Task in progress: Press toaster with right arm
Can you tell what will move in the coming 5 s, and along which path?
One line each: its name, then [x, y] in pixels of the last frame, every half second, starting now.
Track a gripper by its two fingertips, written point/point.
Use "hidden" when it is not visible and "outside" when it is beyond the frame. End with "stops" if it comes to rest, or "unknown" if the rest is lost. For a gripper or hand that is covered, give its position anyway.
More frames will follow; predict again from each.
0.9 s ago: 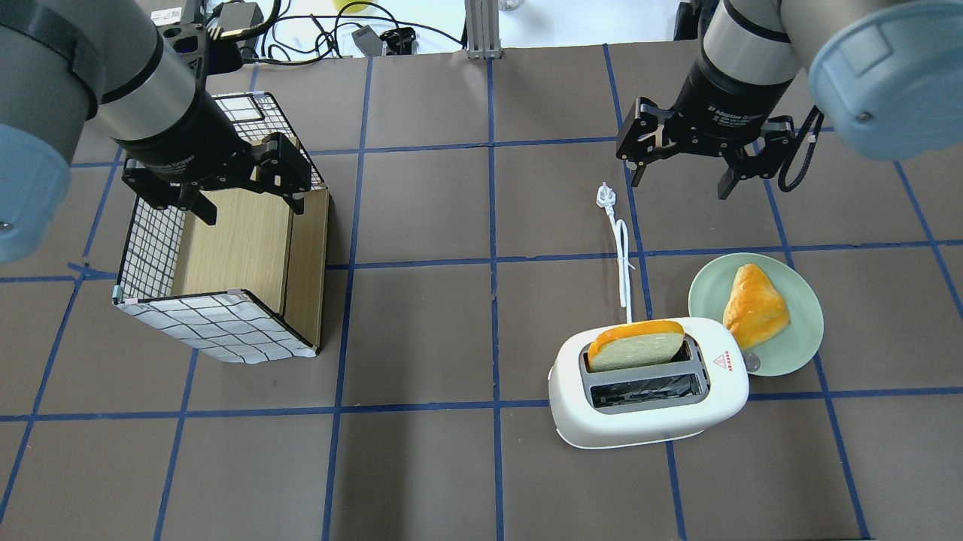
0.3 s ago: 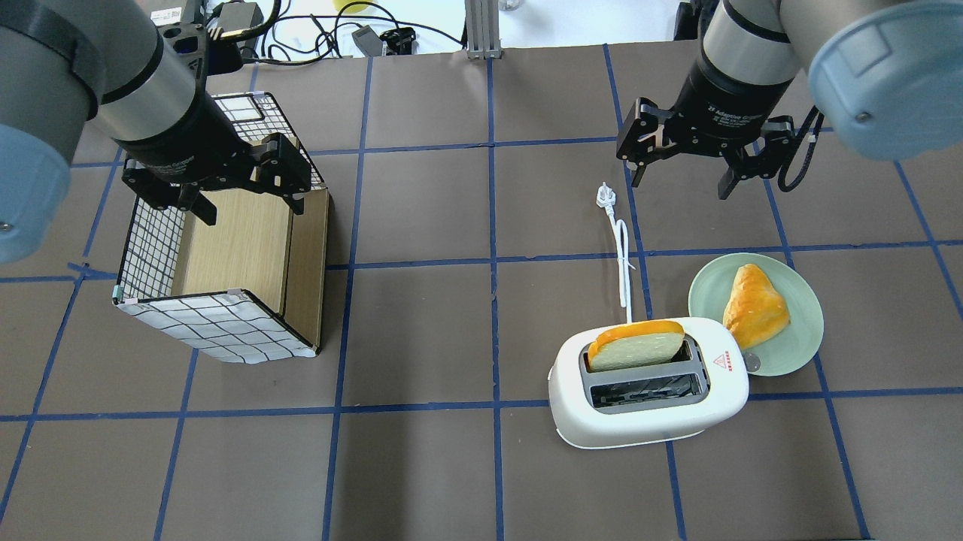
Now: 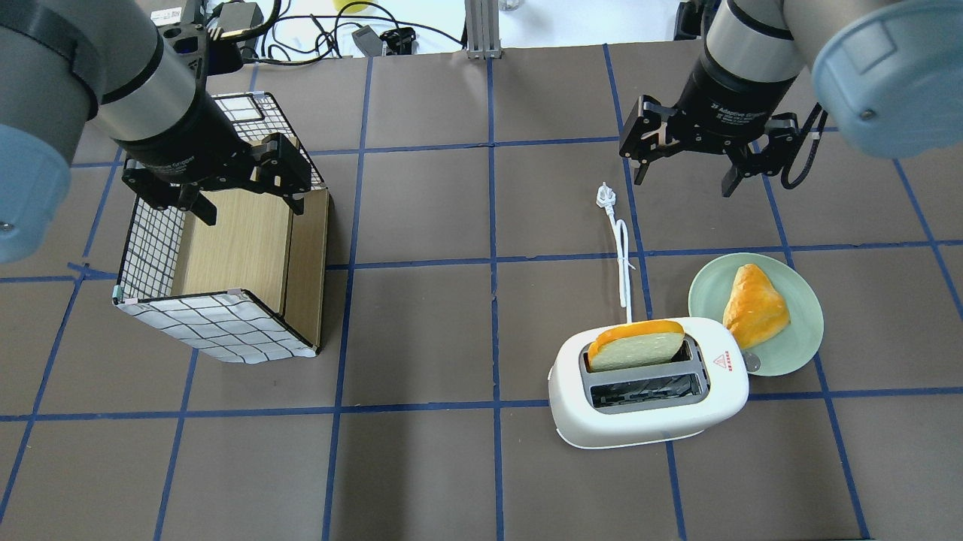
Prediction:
robot's right gripper: [642, 178]/[723, 189] [642, 175]/[723, 187] [645, 178]/[726, 189] [658, 175]/[739, 187] [707, 182]/[781, 191] [754, 204]/[813, 217] [811, 262]/[828, 268] [793, 298]/[793, 298] [774, 336]/[774, 336] [766, 347]/[766, 347] [758, 353]/[758, 353]

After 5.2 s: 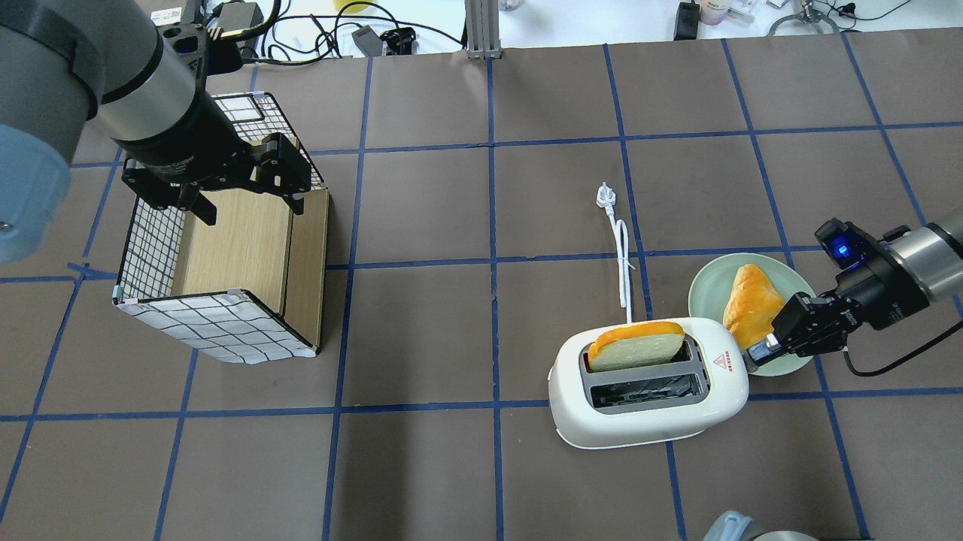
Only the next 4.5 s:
robot's right gripper: [754, 356]/[754, 356] [751, 359]/[751, 359] [747, 363]/[747, 363] [742, 368]/[742, 368] [746, 364]/[747, 365] [762, 348]/[762, 349] [783, 304]/[804, 320] [834, 257]/[891, 285] [842, 209]/[918, 233] [761, 181]/[843, 194]

